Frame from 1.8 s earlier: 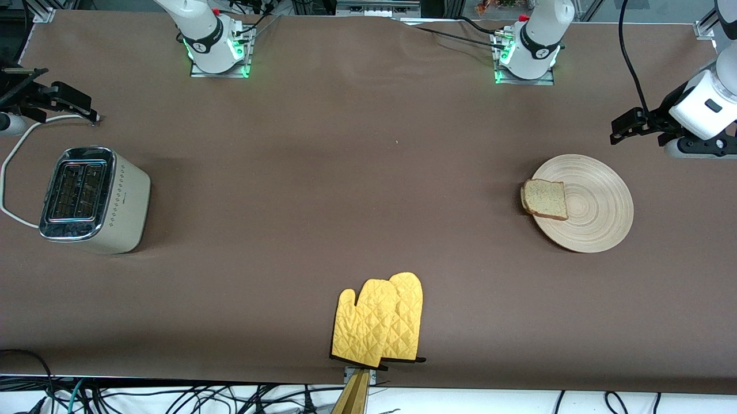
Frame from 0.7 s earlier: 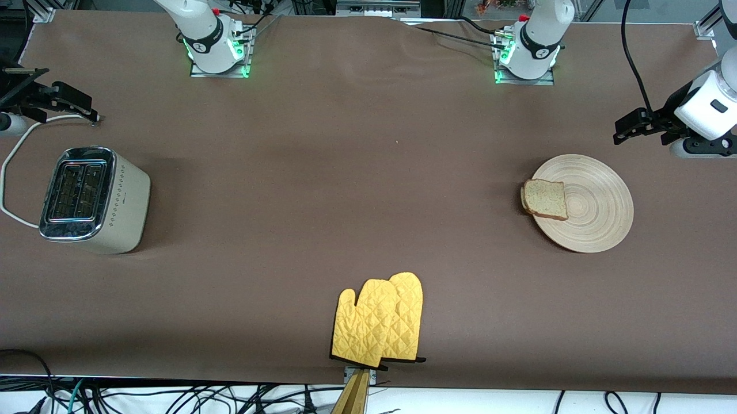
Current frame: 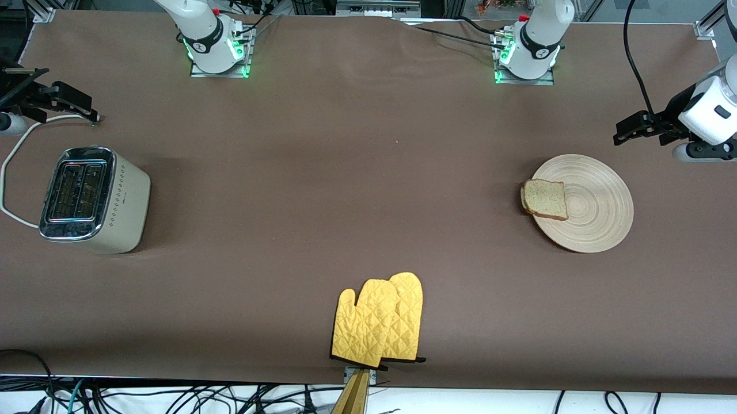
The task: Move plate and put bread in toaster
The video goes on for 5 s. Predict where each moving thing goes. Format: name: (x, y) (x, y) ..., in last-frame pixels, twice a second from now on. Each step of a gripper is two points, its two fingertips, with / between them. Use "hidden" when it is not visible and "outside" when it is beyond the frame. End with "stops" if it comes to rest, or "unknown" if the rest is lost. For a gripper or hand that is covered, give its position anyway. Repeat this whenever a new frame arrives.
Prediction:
round wooden plate: (582, 204) (582, 204) (582, 204) (582, 204) (582, 204) (582, 204) (582, 204) (578, 205) (569, 208) (543, 214) (484, 226)
slice of bread: (545, 199) (545, 199) (545, 199) (545, 199) (545, 199) (545, 199) (545, 199) (541, 202) (532, 209) (506, 217) (444, 227)
robot's left gripper: (617, 141)/(659, 140) (625, 141)/(667, 141) (684, 163)/(707, 165) (644, 176)/(652, 180) (625, 177)/(630, 181) (619, 193)/(623, 195) (616, 198)/(618, 200) (609, 201)/(610, 202) (607, 201)/(607, 202) (580, 214)/(580, 215) (526, 229)/(526, 229)
robot's right gripper: (47, 119)/(93, 117) (47, 119)/(93, 117) (47, 119)/(93, 117) (47, 119)/(93, 117) (47, 119)/(93, 117) (47, 119)/(93, 117) (47, 119)/(93, 117) (47, 119)/(93, 117) (47, 119)/(93, 117) (47, 119)/(93, 117) (57, 131)/(101, 130)

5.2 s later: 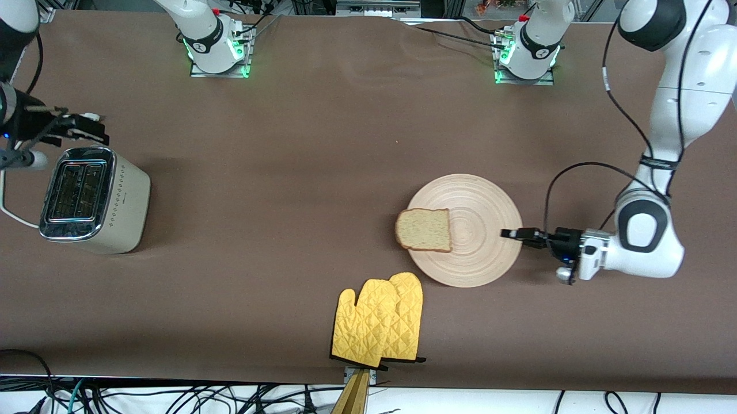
round wooden plate: (464, 230) (381, 230) (339, 212) stops
slice of bread: (424, 230) (344, 234) (303, 216) (304, 215) (304, 215) (304, 215) (299, 215) (232, 201) (124, 177) (68, 180) (65, 187)
robot's left gripper: (501, 232)/(501, 233) (419, 229)/(420, 230) (373, 210)/(374, 211) (377, 216)/(386, 218) (431, 235)/(442, 236) (520, 219)/(536, 228) (595, 184)/(624, 196) (630, 125)/(672, 136) (641, 112)/(688, 118) (627, 121)/(675, 128) (612, 118)/(660, 125)
robot's right gripper: (62, 144)/(106, 143) (108, 183)/(147, 179) (190, 193)/(223, 190) (249, 212)/(276, 209) (271, 213)/(284, 209) (278, 216)/(281, 215) (278, 213)/(279, 212) (205, 197)/(207, 196) (86, 171)/(88, 170) (13, 166)/(16, 166) (26, 187)/(29, 187)

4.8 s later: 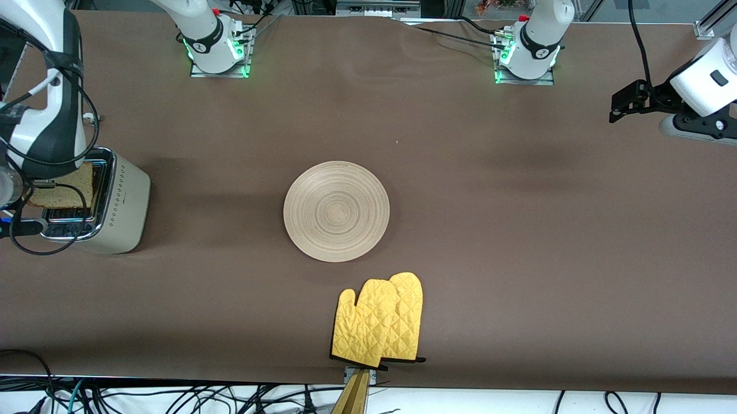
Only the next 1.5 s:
slice of bread: (62, 185) (68, 190) (79, 191) (86, 190)
robot's right gripper: (24, 181)/(26, 181) (28, 192)/(31, 192) (22, 190)/(60, 190) (68, 161)/(108, 158)

